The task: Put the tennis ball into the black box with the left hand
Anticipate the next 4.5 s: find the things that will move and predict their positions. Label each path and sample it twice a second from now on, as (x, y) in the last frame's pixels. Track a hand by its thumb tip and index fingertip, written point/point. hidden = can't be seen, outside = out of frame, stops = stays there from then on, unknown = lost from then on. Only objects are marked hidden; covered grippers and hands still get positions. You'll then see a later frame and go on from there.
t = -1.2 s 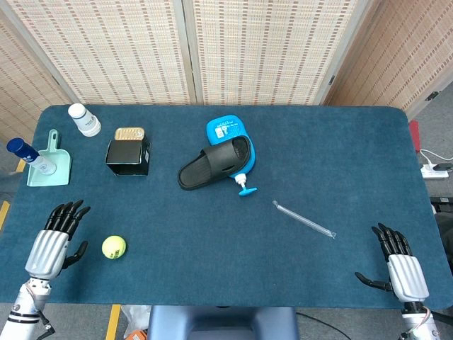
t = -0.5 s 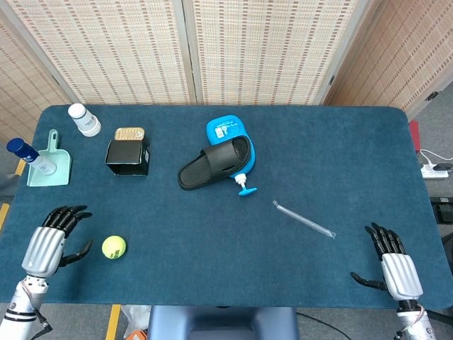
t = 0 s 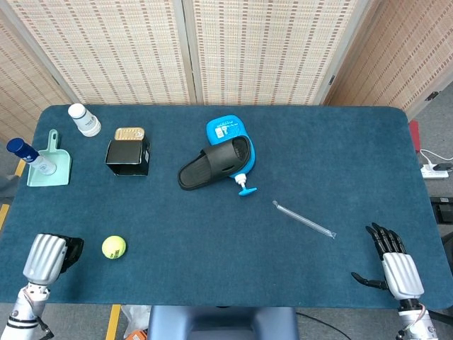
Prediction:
yellow tennis ball: (114, 247) (114, 247) (114, 247) (114, 247) (114, 244) (115, 227) (116, 202) (125, 172) (131, 159) (130, 159)
left robot hand: (80, 244)/(76, 246) (102, 284)/(97, 288) (119, 283)/(115, 287) (123, 272)/(118, 276) (125, 262)/(120, 265) (129, 242)/(124, 246) (131, 215)/(126, 217) (144, 209)/(141, 195) (145, 207)/(141, 185) (144, 210)/(140, 188)

